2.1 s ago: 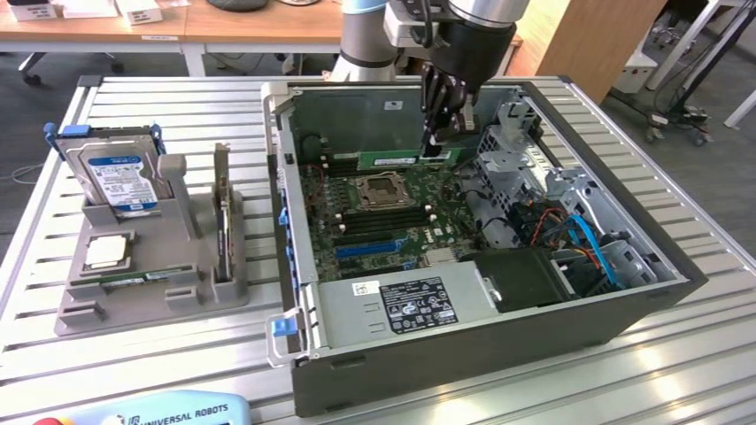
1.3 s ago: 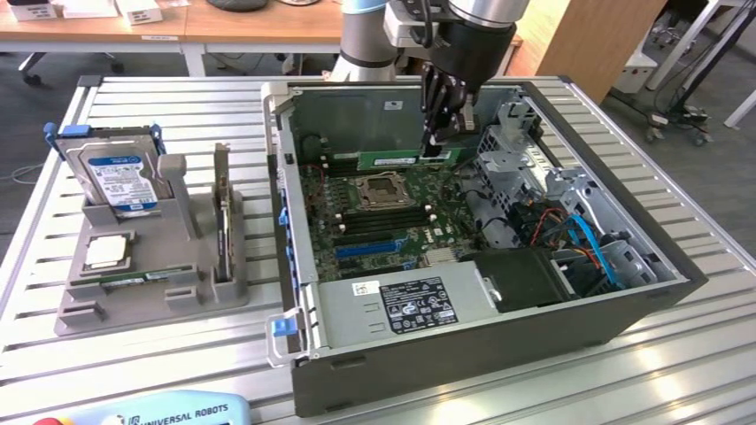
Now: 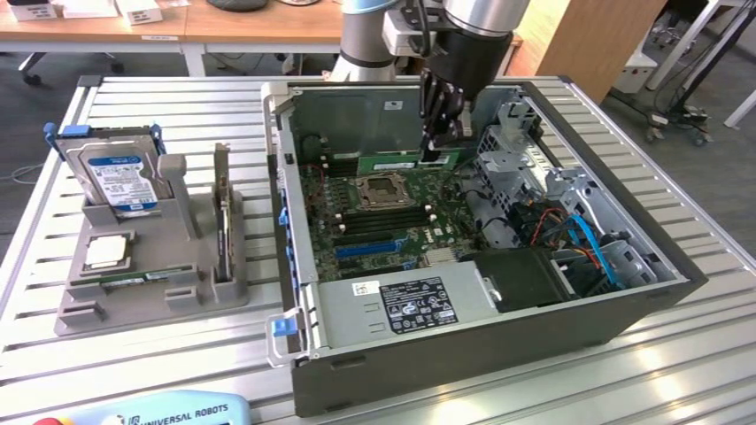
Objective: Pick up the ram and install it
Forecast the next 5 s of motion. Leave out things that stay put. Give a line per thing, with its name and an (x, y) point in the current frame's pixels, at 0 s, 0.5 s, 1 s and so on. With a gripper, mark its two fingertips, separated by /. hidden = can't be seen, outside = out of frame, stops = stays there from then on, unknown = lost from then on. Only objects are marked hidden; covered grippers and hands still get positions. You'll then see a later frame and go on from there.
green RAM stick: (408, 162) (407, 166) (406, 170) (405, 173) (405, 176) (404, 179) (403, 181) stops
gripper: (427, 157)/(427, 158) (426, 161)/(426, 161) (425, 164)/(425, 164) (424, 167)/(424, 167) (423, 170)/(423, 171) (422, 173)/(422, 174) (421, 176)/(422, 176) stops

